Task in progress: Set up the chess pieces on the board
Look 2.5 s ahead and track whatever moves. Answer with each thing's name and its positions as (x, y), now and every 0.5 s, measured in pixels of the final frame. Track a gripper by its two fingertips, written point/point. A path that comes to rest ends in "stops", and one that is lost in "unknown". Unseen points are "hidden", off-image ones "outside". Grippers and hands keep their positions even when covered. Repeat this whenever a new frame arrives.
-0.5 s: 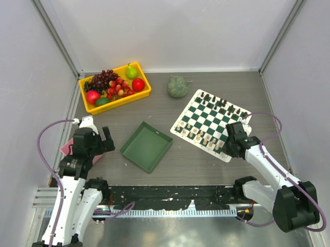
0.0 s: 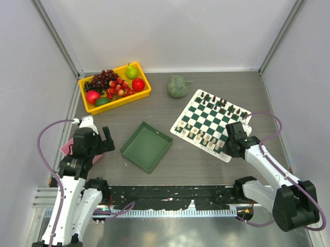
robot's left gripper: (93, 145)/(112, 141) (93, 145)/(112, 141) (93, 145)/(112, 141) (93, 145)/(112, 141) (89, 143)/(108, 138) (88, 138)/(107, 131)
robot's right gripper: (224, 151)/(226, 153) (223, 151)/(227, 153) (223, 142)/(230, 146) (216, 114)/(232, 119) (201, 103)/(216, 104) (204, 103)/(221, 105)

